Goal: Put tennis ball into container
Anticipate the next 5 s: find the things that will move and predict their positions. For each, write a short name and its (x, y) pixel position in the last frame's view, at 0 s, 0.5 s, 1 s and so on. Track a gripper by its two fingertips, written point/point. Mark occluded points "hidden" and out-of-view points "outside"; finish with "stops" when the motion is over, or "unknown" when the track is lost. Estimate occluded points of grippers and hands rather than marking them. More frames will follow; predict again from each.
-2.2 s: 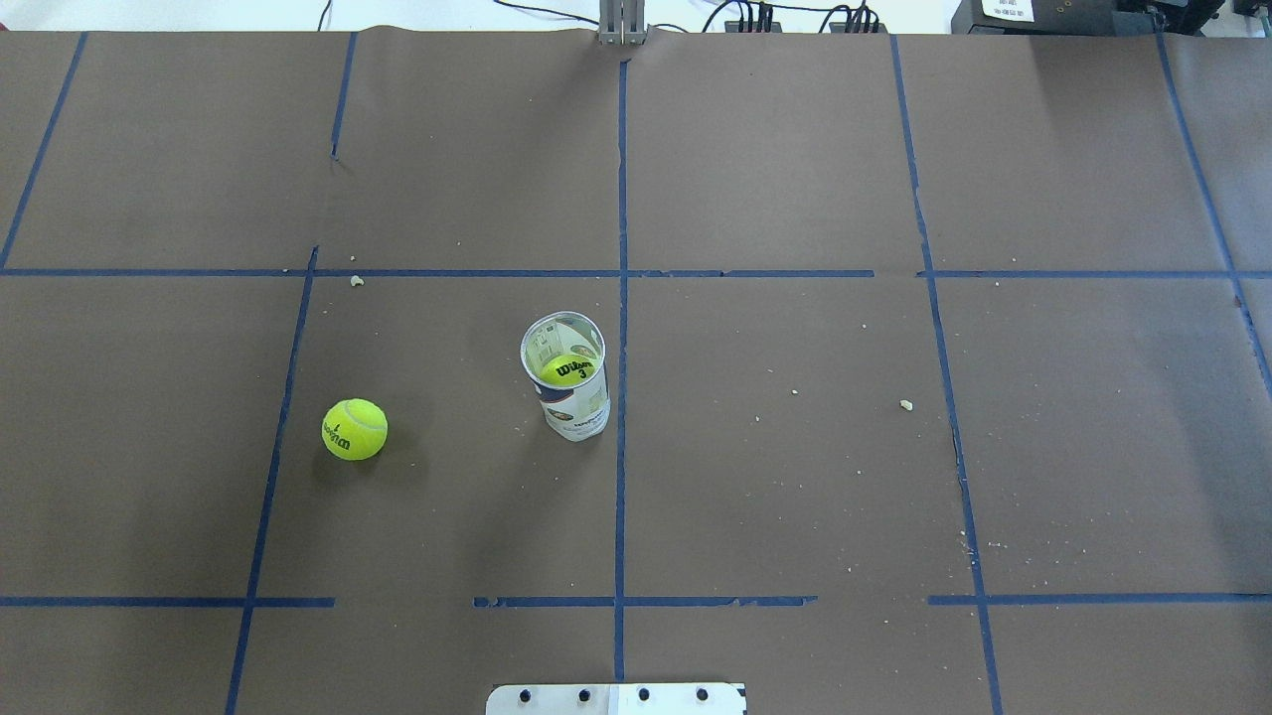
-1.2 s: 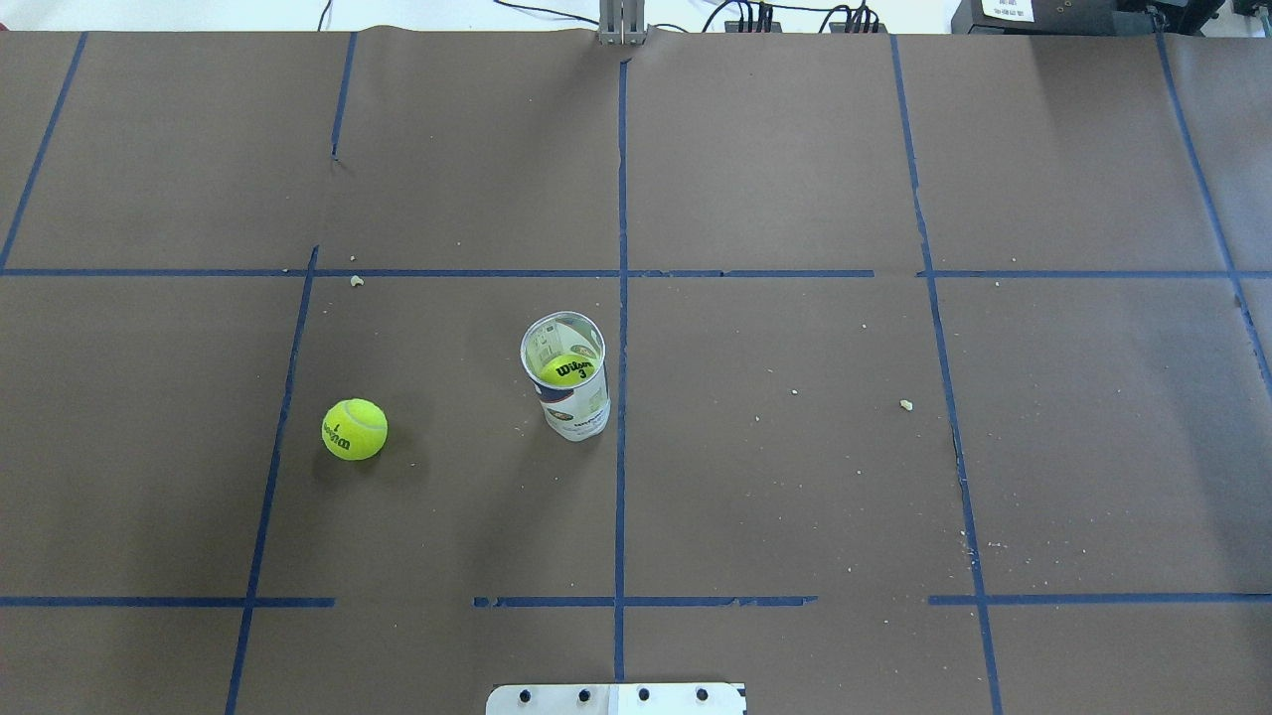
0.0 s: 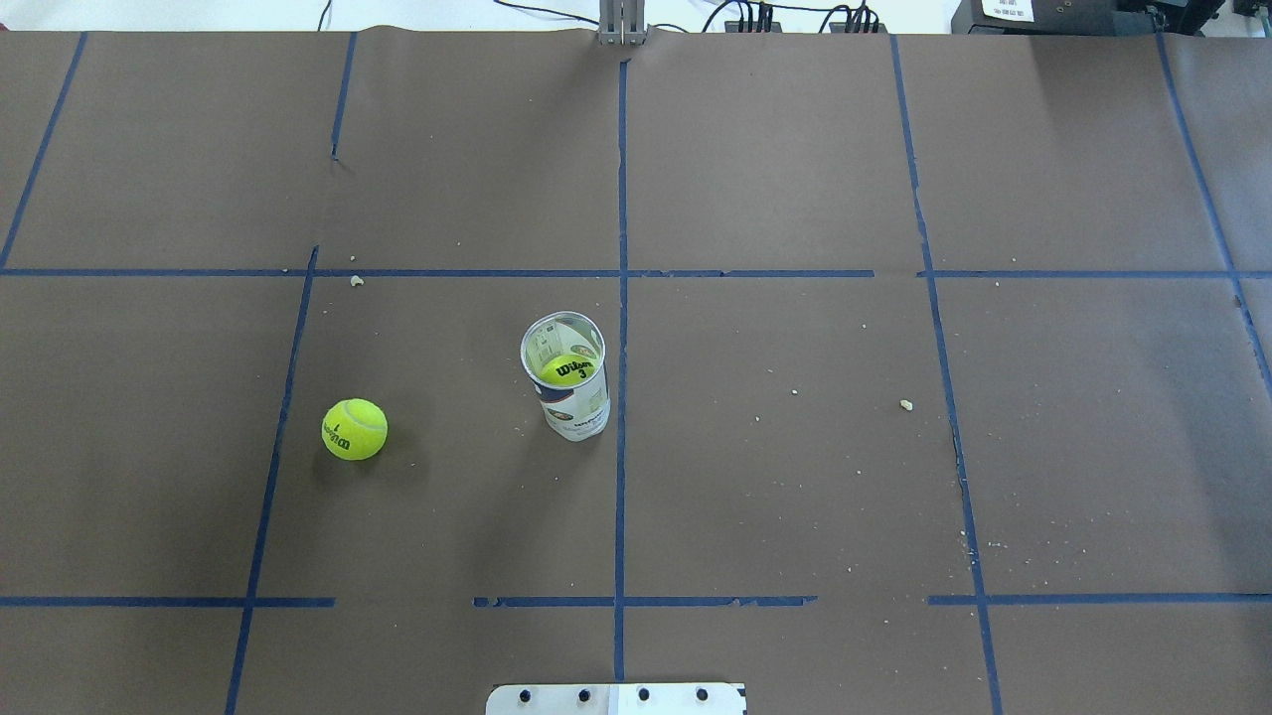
robot's left gripper: outside outside outside (19, 252)/(104, 249) (199, 296)/(280, 282) (290, 340)/(370, 323) (313, 374)/(391, 360) (321, 399)/(398, 387) (308, 412)/(383, 401) (322, 430)/(396, 418) (327, 434)/(400, 422)

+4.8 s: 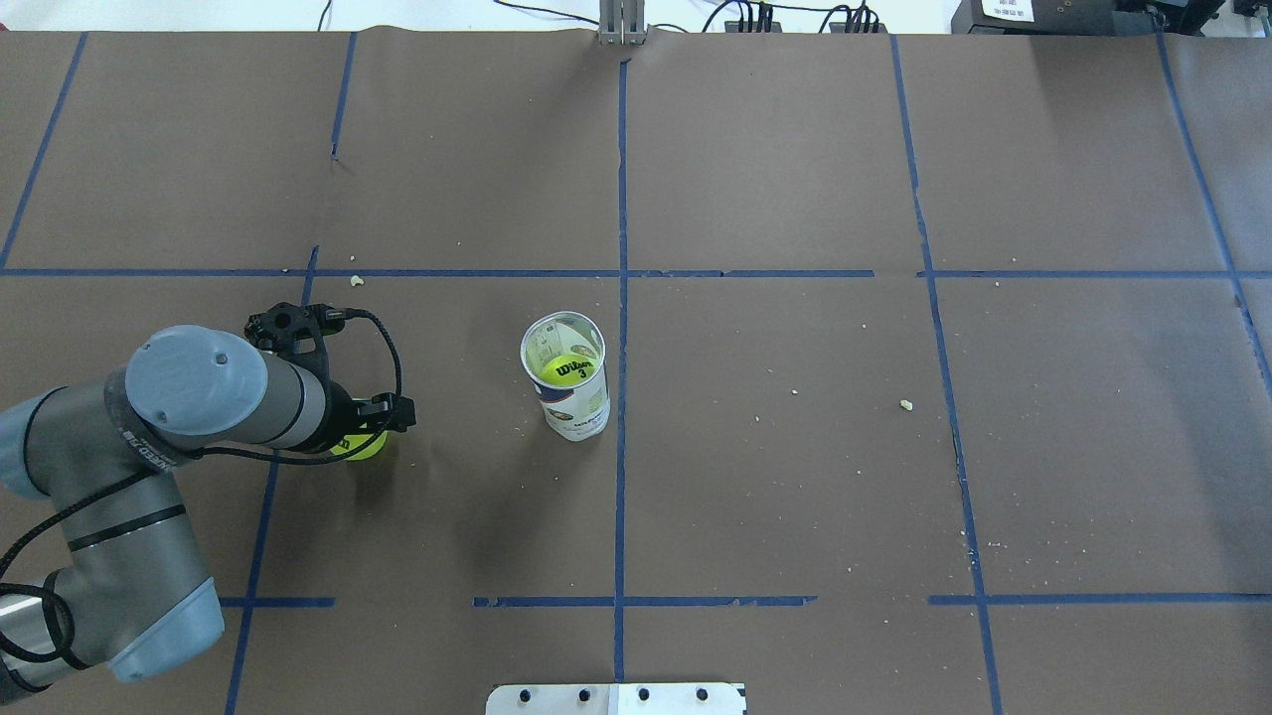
yellow tennis ball: (354, 429) (354, 429) (357, 429) (345, 404) (330, 372) (340, 350) (418, 336) (503, 319) (543, 316) (554, 323) (561, 332)
robot's left gripper: (327, 433)/(400, 422) (327, 435)/(398, 423) (339, 433)/(391, 425) (330, 421)/(385, 413) (286, 383)/(349, 370) (317, 363)/(389, 345) (417, 333)/(488, 312) (499, 324)/(566, 304) (523, 339)/(588, 319) (524, 339)/(595, 318) (509, 340)/(604, 312)

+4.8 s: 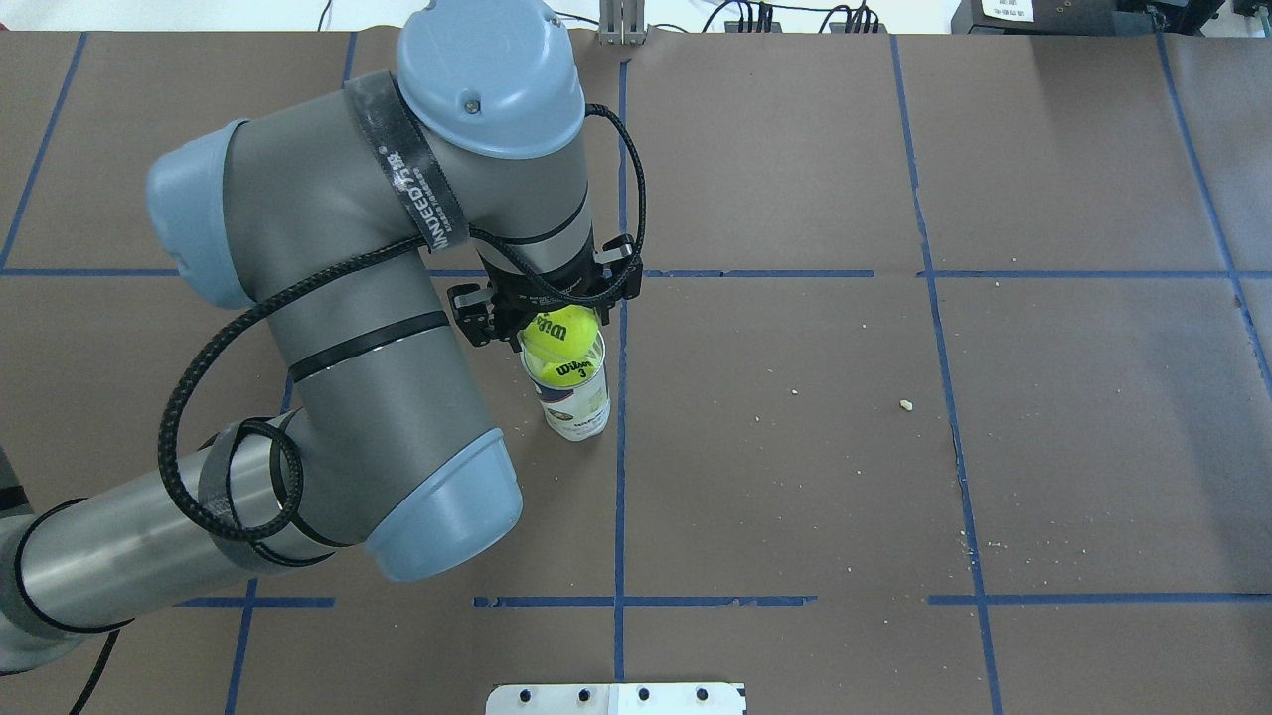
yellow tennis ball: (560, 328) (562, 339) (563, 349) stops
robot's left gripper: (510, 340)/(605, 312) (501, 336)/(597, 308) (399, 281)/(500, 271) (208, 186)/(307, 194) outside/(54, 145) outside outside outside outside stops

